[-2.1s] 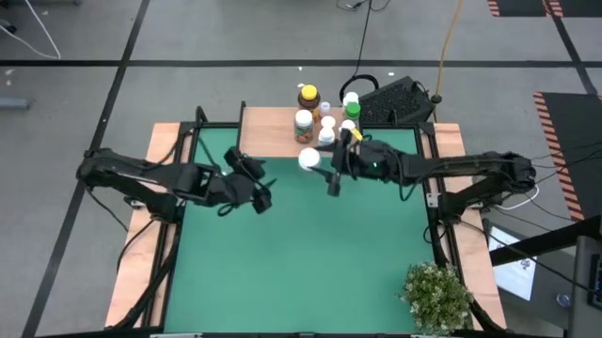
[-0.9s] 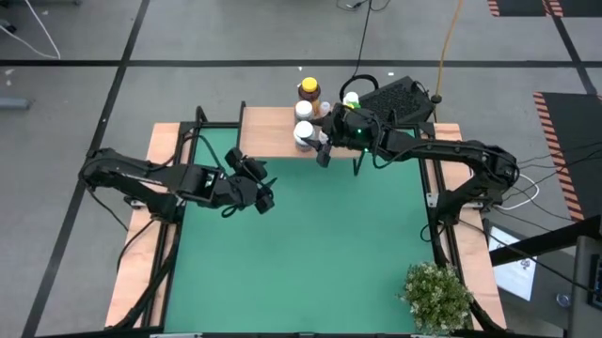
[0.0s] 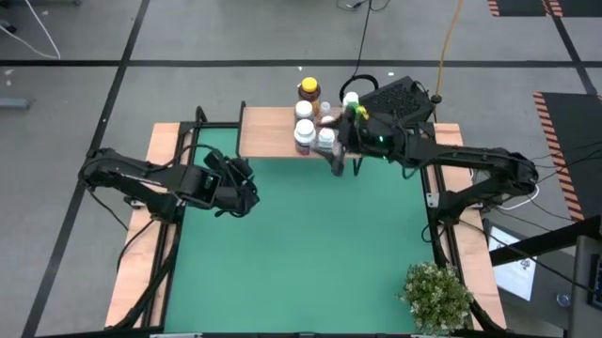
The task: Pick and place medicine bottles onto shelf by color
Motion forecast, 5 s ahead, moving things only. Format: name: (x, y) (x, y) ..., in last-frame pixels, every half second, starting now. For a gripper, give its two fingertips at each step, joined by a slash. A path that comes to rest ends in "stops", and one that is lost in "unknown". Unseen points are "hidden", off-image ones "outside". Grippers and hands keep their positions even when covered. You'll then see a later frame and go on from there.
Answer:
small white bottle with red label: hidden hidden hidden hidden hidden (234, 185) (235, 184) (238, 182) (238, 180) (240, 182) (249, 189)
robot's left gripper: (243, 161)/(254, 174) (218, 171)/(229, 182) (216, 167)/(228, 176) (208, 175)/(220, 183) (210, 179)/(221, 187) (216, 182)/(222, 186) (219, 189)/(224, 192) (231, 183)/(237, 189) (228, 183)/(238, 194) (229, 184)/(235, 190) (242, 190)/(245, 197)
robot's right gripper: (310, 147)/(316, 125) (323, 190)/(327, 167) (326, 186)/(331, 162) (326, 186)/(331, 161) (327, 185)/(332, 160) (327, 185)/(332, 160) (327, 186)/(331, 161) (326, 187)/(331, 163) (326, 187)/(331, 163) (326, 186)/(331, 162) (317, 186)/(322, 163)

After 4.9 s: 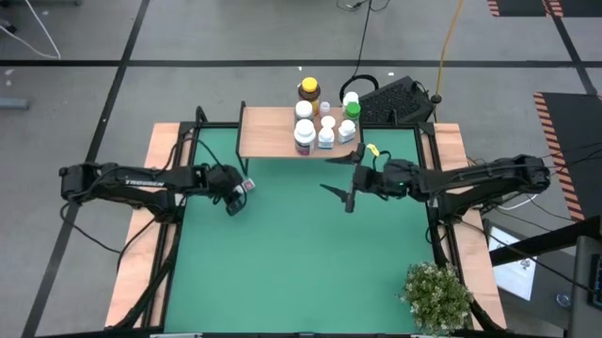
small white bottle with red label: (245, 186) (265, 200) (280, 206) (293, 213) (295, 216) (297, 215) (298, 215) (299, 214) (307, 216) (320, 229) (321, 237)
robot's left gripper: (237, 188)/(241, 194) (263, 194)/(263, 203) (276, 198)/(276, 208) (290, 205)/(289, 215) (292, 207)/(291, 218) (295, 208)/(294, 220) (296, 207)/(295, 218) (297, 205)/(296, 219) (296, 194)/(296, 220) (299, 195)/(299, 217) (306, 211)/(300, 232)
robot's right gripper: (321, 184)/(326, 160) (302, 206)/(301, 184) (301, 221)/(299, 197) (302, 226)/(299, 204) (303, 228)/(300, 210) (303, 228)/(301, 209) (303, 226)/(301, 211) (302, 222)/(301, 210) (309, 218)/(308, 206) (331, 236)/(329, 225) (329, 246)/(330, 241)

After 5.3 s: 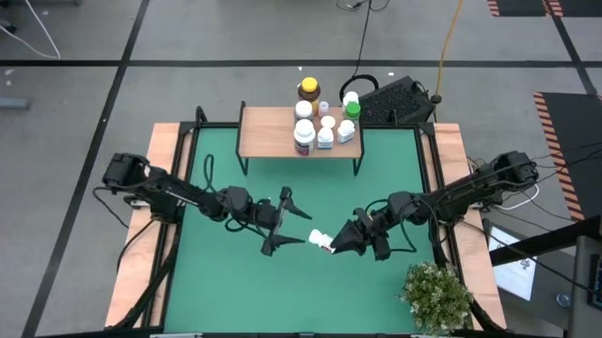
small white bottle with red label: (322, 241) (322, 241) (322, 240) (303, 210) (281, 172) (266, 137) hidden (261, 126) (261, 128) stops
robot's left gripper: (312, 218)/(306, 240) (326, 234)/(318, 254) (325, 235)/(320, 245) (310, 202)/(309, 212) (272, 170)/(275, 179) (254, 143)/(259, 151) (260, 129)/(266, 134) (259, 128)/(266, 134) (261, 129)/(267, 137) (254, 120)/(263, 131) (259, 122)/(266, 134)
robot's right gripper: (332, 252)/(332, 246) (332, 252)/(331, 246) (331, 252)/(331, 245) (322, 214)/(323, 197) (343, 195)/(344, 178) (345, 196)/(345, 179) (344, 197)/(345, 180) (344, 197)/(345, 181) (344, 199)/(345, 183) stops

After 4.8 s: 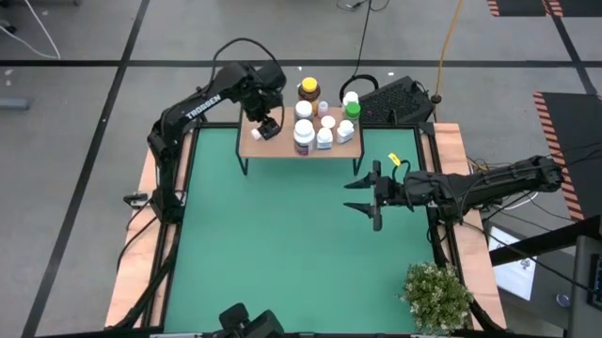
small white bottle with red label: (261, 131) (258, 131) hidden hidden hidden (293, 218) (293, 217) (294, 217) (294, 215) (294, 205) (293, 206)
robot's left gripper: (260, 121)/(268, 132) (255, 125)/(262, 135) (256, 127)/(259, 135) (271, 151)/(271, 160) (286, 197)/(279, 203) (293, 209)/(286, 213) (297, 208)/(290, 212) (298, 205)/(290, 211) (294, 200)/(288, 209) (284, 188)/(286, 203) (291, 190)/(294, 210)
robot's right gripper: (345, 202)/(345, 187) (345, 202)/(345, 187) (344, 200)/(345, 184) (338, 201)/(339, 185) (313, 218)/(310, 205) (302, 216)/(301, 205) (295, 223)/(293, 212) (296, 224)/(295, 219) (297, 225)/(295, 217) (296, 214)/(295, 204) (295, 217)/(295, 205)

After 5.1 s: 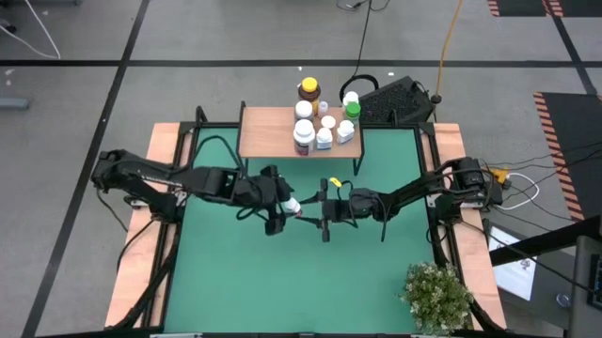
small white bottle with red label: (293, 207) (292, 207) (289, 202) (276, 181) (264, 159) hidden hidden hidden (275, 125) stops
robot's left gripper: (294, 190)/(296, 212) (295, 193)/(297, 213) (294, 197)/(295, 207) (276, 185)/(279, 194) (262, 160)/(266, 169) (265, 124)/(270, 133) (272, 118)/(277, 126) (273, 115)/(281, 126) (255, 99)/(266, 115) (243, 161)/(247, 174) (256, 180)/(259, 189)
robot's right gripper: (295, 216)/(295, 205) (295, 217)/(295, 205) (295, 217)/(295, 205) (299, 212)/(302, 196) (301, 213)/(304, 198) (301, 213)/(304, 198) (301, 212)/(304, 198) (301, 212)/(304, 197) (303, 208)/(305, 192) (330, 205)/(330, 190) (352, 195)/(352, 194)

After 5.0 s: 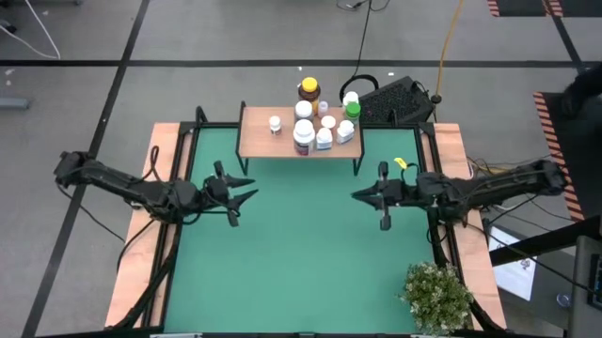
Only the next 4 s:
robot's left gripper: (256, 180)/(259, 189) (255, 182)/(256, 185) (255, 185)/(255, 185) (241, 181)/(241, 181) (232, 180)/(232, 180) stops
robot's right gripper: (352, 195)/(352, 194) (367, 192)/(367, 192) (372, 190)/(372, 190) (378, 189)/(378, 189) (378, 190)/(378, 190) (376, 193)/(376, 193) stops

